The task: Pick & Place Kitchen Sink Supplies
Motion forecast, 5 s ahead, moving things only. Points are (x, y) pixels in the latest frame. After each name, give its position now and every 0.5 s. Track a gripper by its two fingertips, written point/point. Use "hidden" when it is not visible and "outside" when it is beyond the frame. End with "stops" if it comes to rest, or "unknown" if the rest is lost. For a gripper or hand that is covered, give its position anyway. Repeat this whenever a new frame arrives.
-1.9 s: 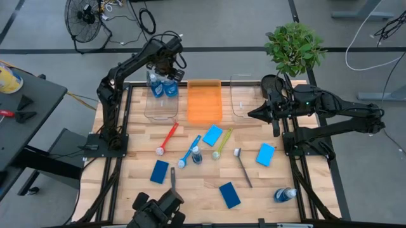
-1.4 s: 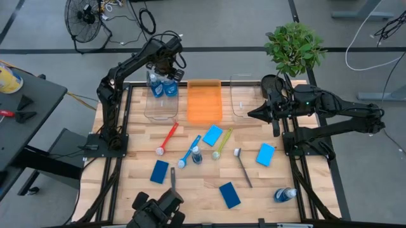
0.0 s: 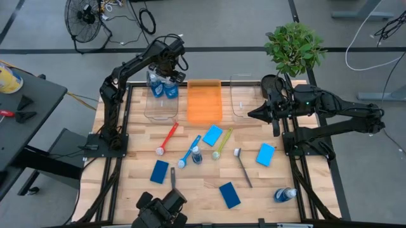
robot's left gripper: (167, 78)/(173, 82) (165, 78)/(174, 83) (167, 76)/(176, 82) (175, 79)/(182, 87) (181, 94)/(187, 105) (179, 115)/(185, 126) (167, 124)/(177, 133) (167, 122)/(177, 131) (164, 129)/(173, 137) (154, 134)/(163, 142) (154, 138)/(163, 144)

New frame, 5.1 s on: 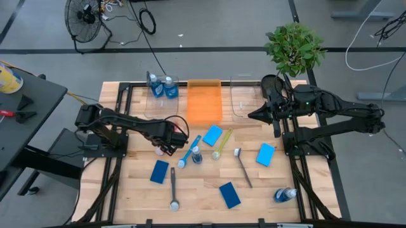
red dish brush: (167, 139) (167, 139) (167, 139) (167, 140) (168, 141) (169, 141) (172, 139) (180, 129) (191, 113) (199, 100) (203, 89)
robot's left gripper: (154, 138)/(163, 145) (160, 142)/(168, 148) (160, 145)/(168, 150) (163, 146)/(168, 149) (165, 147)/(167, 148) (166, 149)/(168, 150) (167, 145)/(169, 147) (175, 134)/(177, 135) (187, 115)/(189, 117) (196, 106)/(197, 107) (200, 96)/(202, 97)

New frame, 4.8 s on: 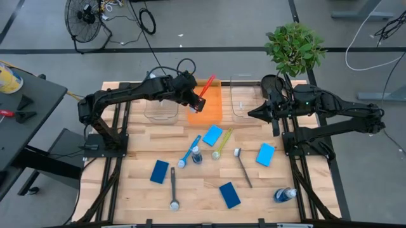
red dish brush: (202, 94) (204, 90) (207, 93) (208, 96) (208, 97) (208, 99) (207, 100) (204, 101) (200, 103) (197, 105) (197, 105)
robot's left gripper: (199, 101)/(201, 102) (201, 97)/(203, 97) (205, 99)/(206, 100) (206, 103)/(208, 104) (205, 104)/(207, 104) (205, 103)/(207, 104) (205, 103)/(207, 104) (203, 102)/(208, 104) (205, 104)/(210, 105) (207, 100)/(212, 101) (209, 96)/(213, 98)

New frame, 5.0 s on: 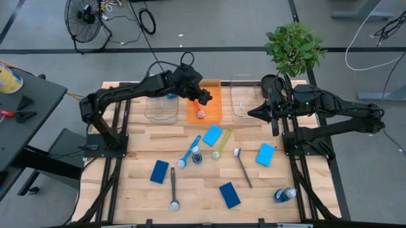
robot's left gripper: (209, 96)/(213, 98) (209, 105)/(212, 110) (210, 121)/(210, 129) (209, 133)/(207, 142) (193, 146)/(191, 154) (173, 148)/(172, 156) (171, 147)/(171, 155) (168, 141)/(168, 149) (162, 138)/(163, 146) (156, 147)/(156, 155) (151, 154)/(154, 160)

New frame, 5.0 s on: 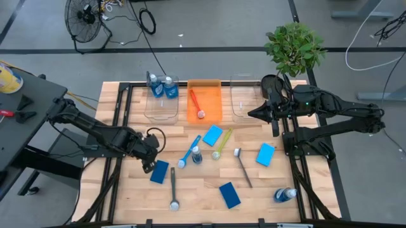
dark blue sponge: (159, 172) (159, 172) (159, 172) (159, 172) (159, 172) (159, 172) (159, 172) (160, 172) (161, 173) (165, 173) (170, 160)
robot's left gripper: (151, 154)/(154, 160) (149, 158)/(155, 163) (151, 162)/(160, 166) (154, 163)/(162, 166) (156, 163)/(164, 166) (155, 164)/(164, 167) (157, 164)/(163, 166) (159, 165)/(162, 166) (160, 165)/(161, 165) (165, 166)/(165, 166) (165, 161)/(165, 161)

